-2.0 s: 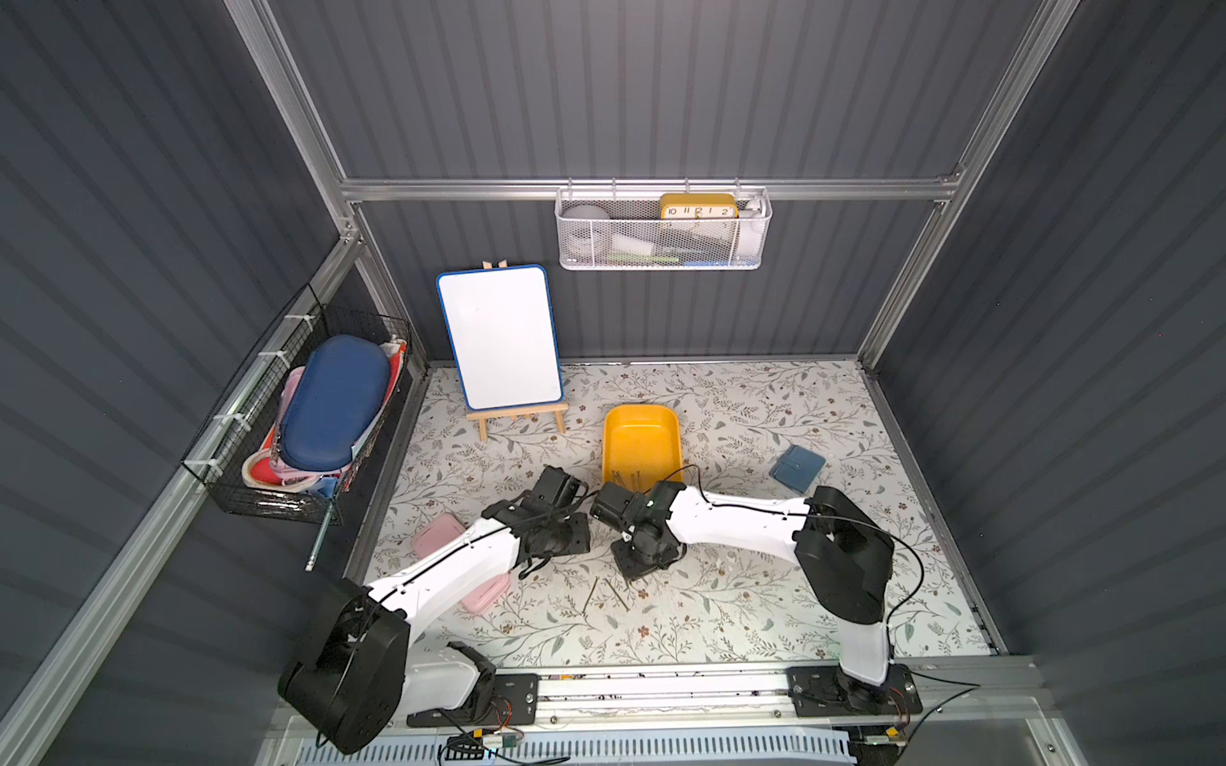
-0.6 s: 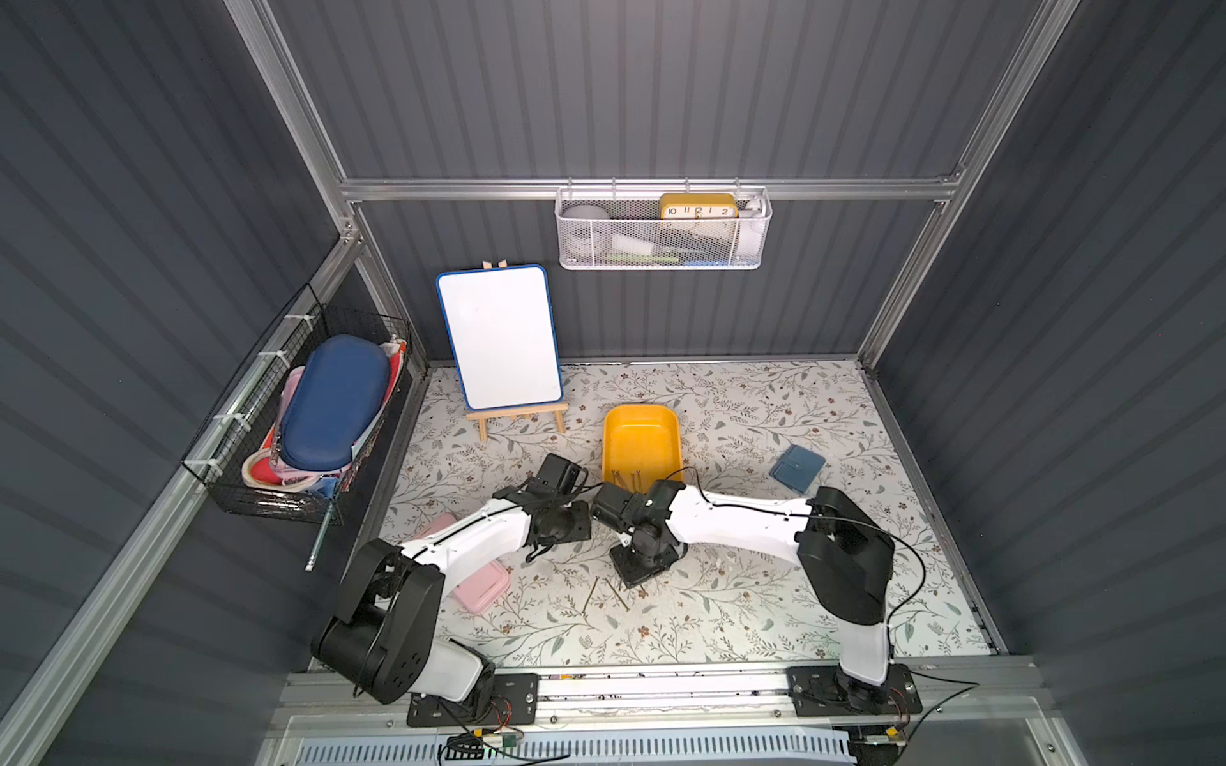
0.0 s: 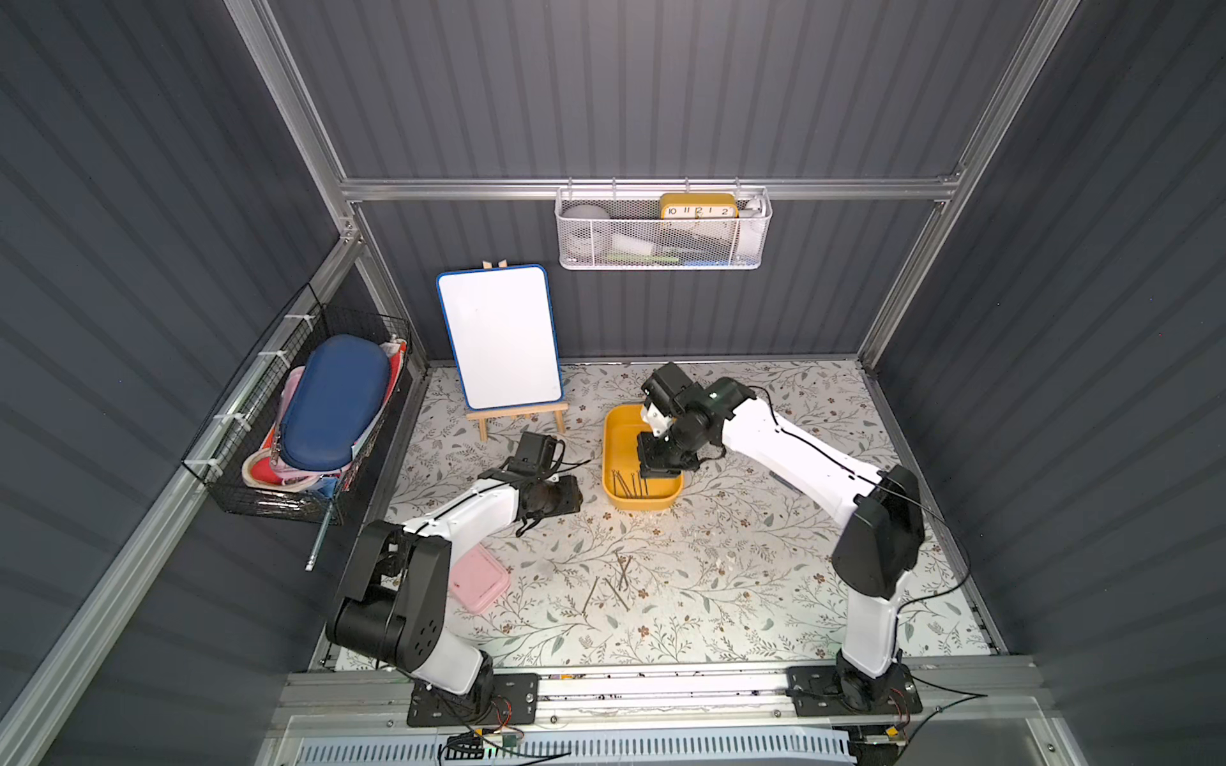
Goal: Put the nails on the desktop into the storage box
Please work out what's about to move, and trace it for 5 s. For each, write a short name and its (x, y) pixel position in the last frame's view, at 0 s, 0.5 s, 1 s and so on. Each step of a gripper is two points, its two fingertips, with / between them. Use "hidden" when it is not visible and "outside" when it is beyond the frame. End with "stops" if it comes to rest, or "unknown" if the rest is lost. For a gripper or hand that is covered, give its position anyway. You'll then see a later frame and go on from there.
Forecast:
thin metal nail: (590, 596) (590, 596) (590, 596) (590, 596) (590, 596) (590, 596) (590, 596) (590, 596) (596, 580) (619, 502) (655, 448)
left gripper: (580, 507)/(579, 496) (582, 507)/(580, 496) (582, 509)/(580, 498) (582, 509)/(580, 498) (584, 508)/(582, 496) (606, 593)/(610, 583) (591, 591)/(603, 588) (588, 590)/(599, 588) (593, 574)/(600, 574) (616, 494)/(624, 494) (651, 440)/(659, 439)
right gripper: (642, 477)/(649, 477) (638, 471)/(646, 471) (640, 476)/(647, 476) (640, 480)/(651, 482) (643, 454)/(655, 458) (687, 488)/(698, 492) (691, 502)/(702, 506) (686, 502)/(697, 506) (688, 504)/(699, 508) (698, 496)/(710, 500) (705, 497)/(716, 500)

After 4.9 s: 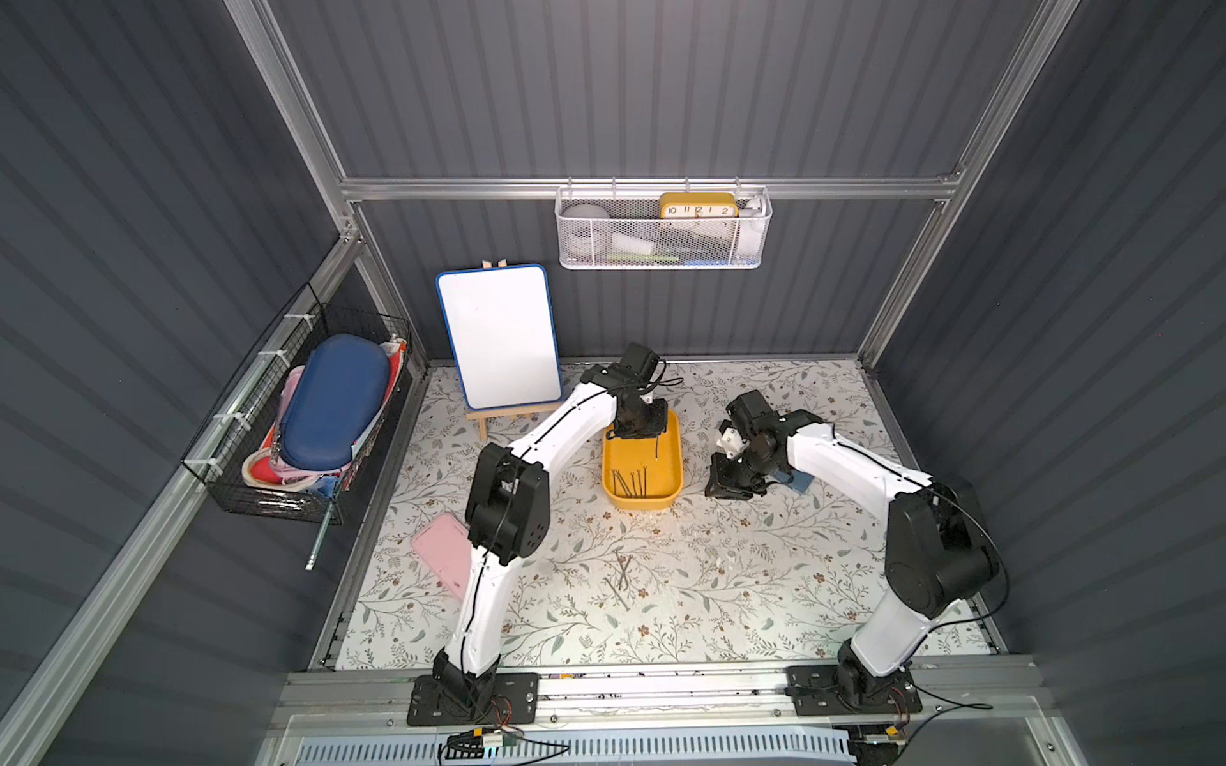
thin metal nail: (655, 444) (655, 472) (655, 483) (659, 481) hidden hidden hidden hidden hidden hidden (657, 475)
thin metal nail: (623, 573) (623, 573) (623, 573) (623, 573) (623, 573) (623, 573) (623, 573) (632, 574) (633, 566) (647, 509) (656, 462)
left gripper: (651, 437)/(659, 435) (651, 465)/(659, 463) (650, 477)/(661, 475) (660, 450)/(672, 448) (604, 543)/(608, 532) (590, 579)/(594, 567) (586, 584)/(592, 573) stops
right gripper: (705, 496)/(716, 500) (704, 500)/(715, 504) (701, 502)/(713, 506) (699, 502)/(711, 506) (645, 566)/(657, 568) (622, 569)/(634, 569) (619, 565)/(631, 565) (626, 562)/(634, 562) (628, 553)/(635, 553) (642, 496)/(649, 497) (652, 451)/(660, 451)

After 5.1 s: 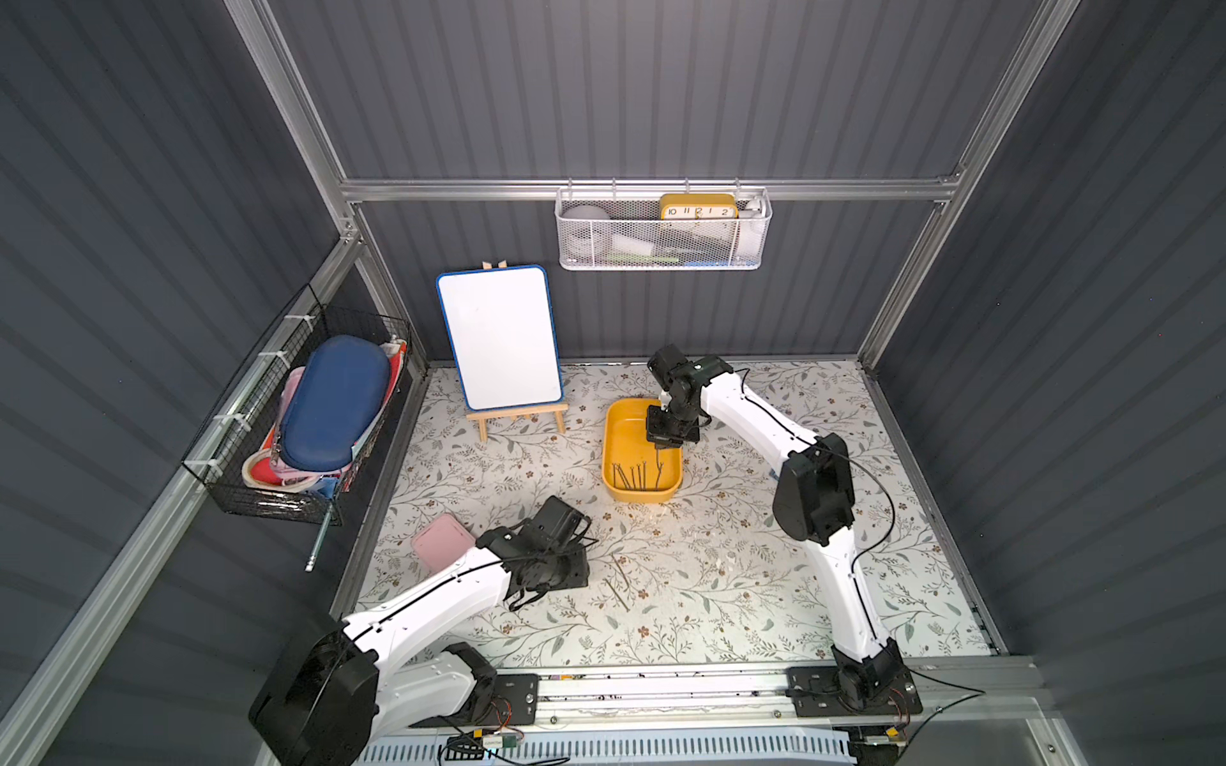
thin metal nail: (621, 571) (621, 571) (621, 571) (621, 571) (621, 571) (621, 571) (621, 571) (618, 572) (620, 568) (633, 510) (645, 443)
left gripper: (582, 588)/(588, 576) (584, 584)/(590, 573) (585, 584)/(590, 572) (586, 582)/(592, 571) (603, 584)/(610, 575) (613, 572)/(626, 567) (612, 567)/(626, 564) (611, 566)/(621, 564) (616, 561)/(623, 560) (629, 503)/(637, 501) (641, 434)/(649, 433)
right gripper: (653, 446)/(661, 446) (649, 458)/(657, 458) (647, 463)/(656, 465) (647, 468)/(658, 470) (678, 474)/(690, 479) (692, 499)/(703, 505) (695, 504)/(706, 509) stops

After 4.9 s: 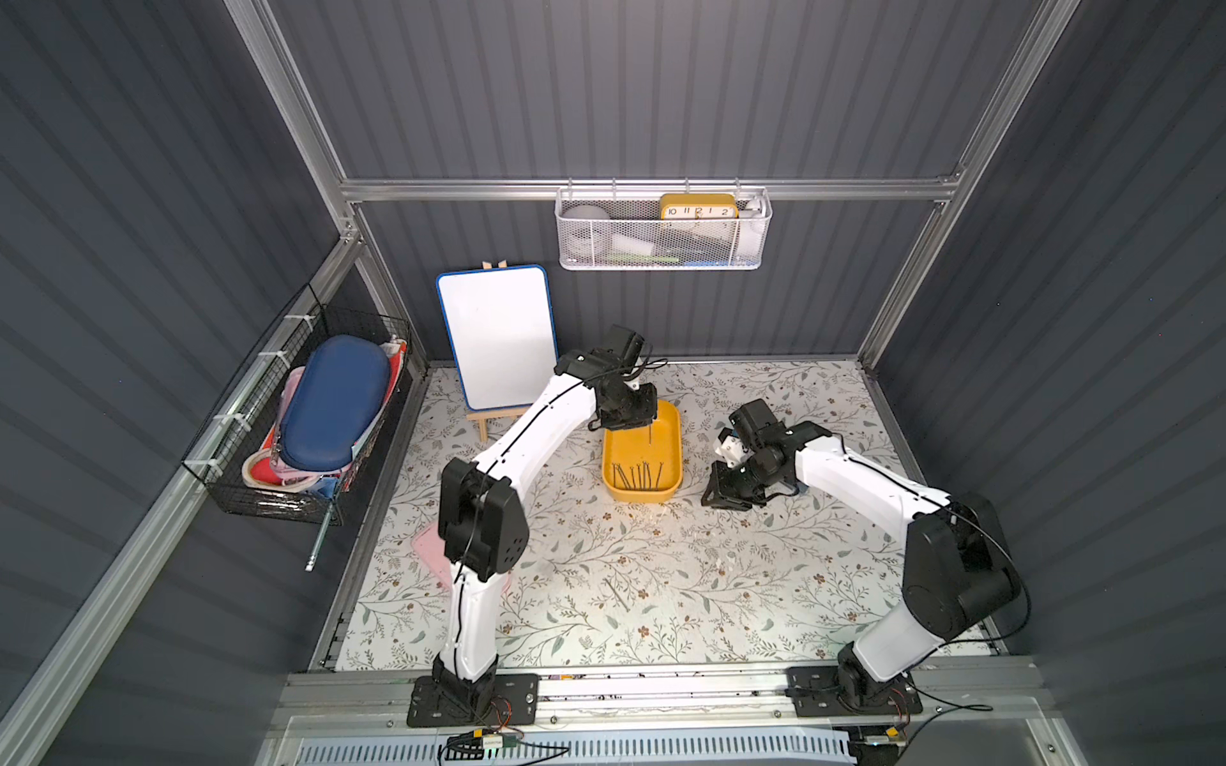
thin metal nail: (647, 437) (635, 467) (630, 479) (629, 479) (628, 479) (628, 479) (628, 479) (628, 479) (628, 479) hidden hidden
left gripper: (644, 427)/(651, 425) (630, 464)/(638, 462) (623, 479)/(633, 477) (623, 471)/(634, 469) (622, 479)/(633, 477) (618, 576)/(630, 575) (617, 620)/(628, 620) (623, 619)/(634, 620) (631, 608)/(643, 610) (638, 586)/(649, 588) (640, 566)/(651, 570)

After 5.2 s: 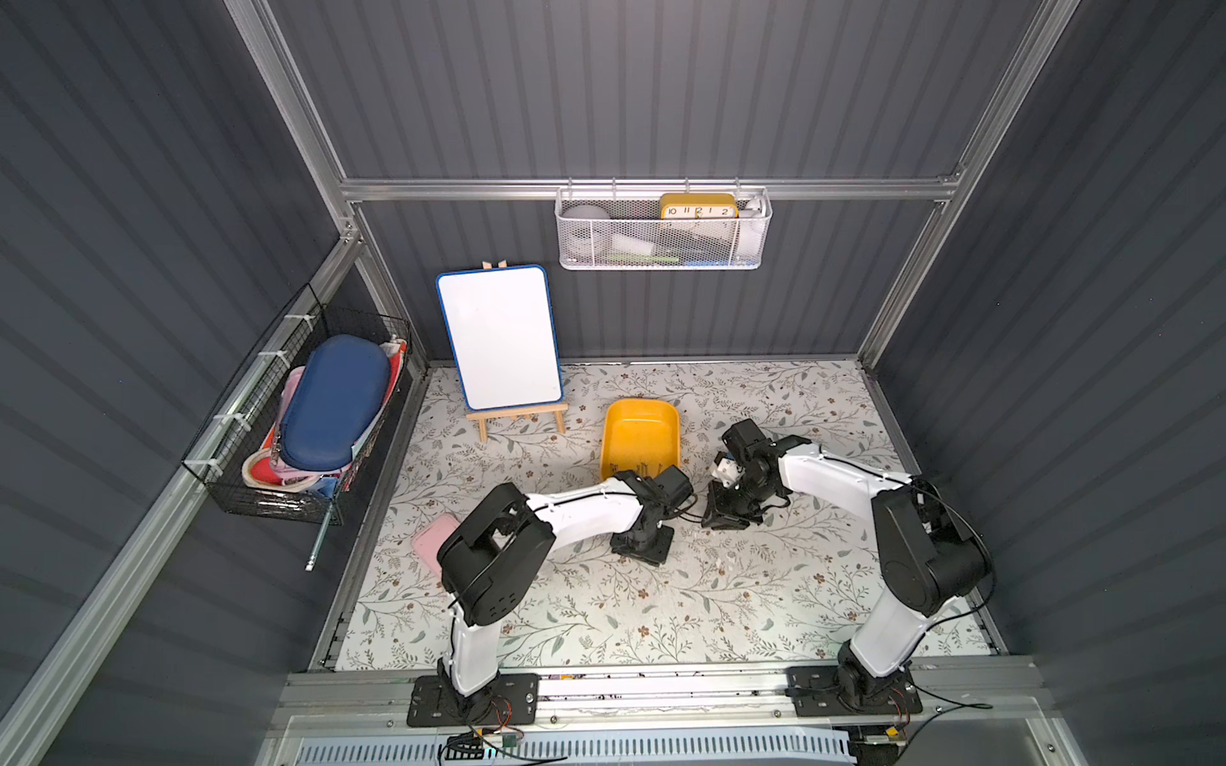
thin metal nail: hidden hidden hidden hidden hidden (611, 560) (626, 540) (643, 528) (651, 542) hidden hidden
left gripper: (640, 561)/(651, 565) (625, 545)/(637, 549) (616, 536)/(627, 539) (608, 540)/(620, 542) (603, 556)/(613, 556) (607, 561)/(615, 561) (623, 537)/(630, 537) (639, 524)/(646, 524) (639, 556)/(648, 557) (630, 584)/(639, 585) (626, 575)/(636, 575)

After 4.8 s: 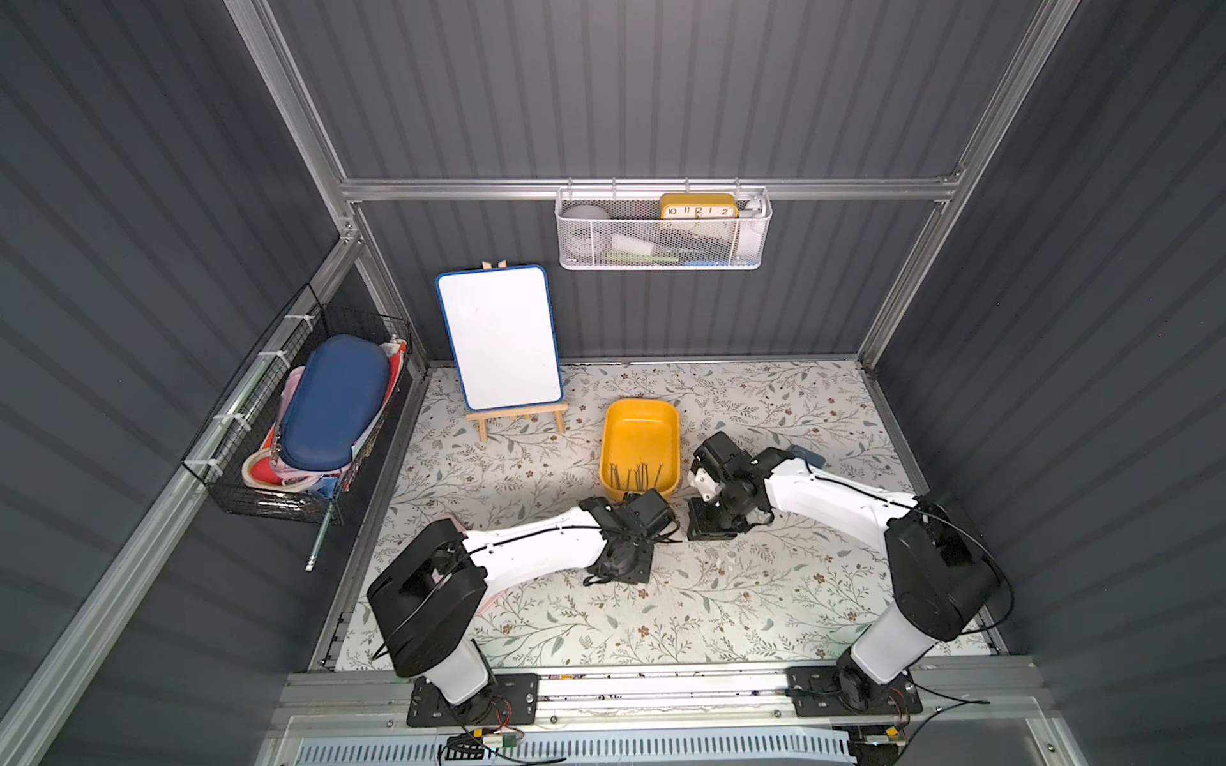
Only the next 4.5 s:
left gripper: (628, 584)/(638, 584) (623, 562)/(632, 562) (624, 551)/(632, 551) (672, 577)/(680, 574) (693, 587)/(702, 582) (689, 593)/(698, 587) (651, 542)/(662, 515) (612, 533)/(617, 497) (603, 537)/(607, 499) (600, 541)/(604, 502)
right gripper: (688, 536)/(699, 540) (688, 536)/(699, 540) (691, 538)/(702, 541) (708, 544)/(720, 550) (726, 555)/(738, 561) (730, 559)/(741, 563) (708, 544)/(725, 558) (693, 592)/(707, 600) (686, 595)/(699, 602) (677, 592)/(691, 598)

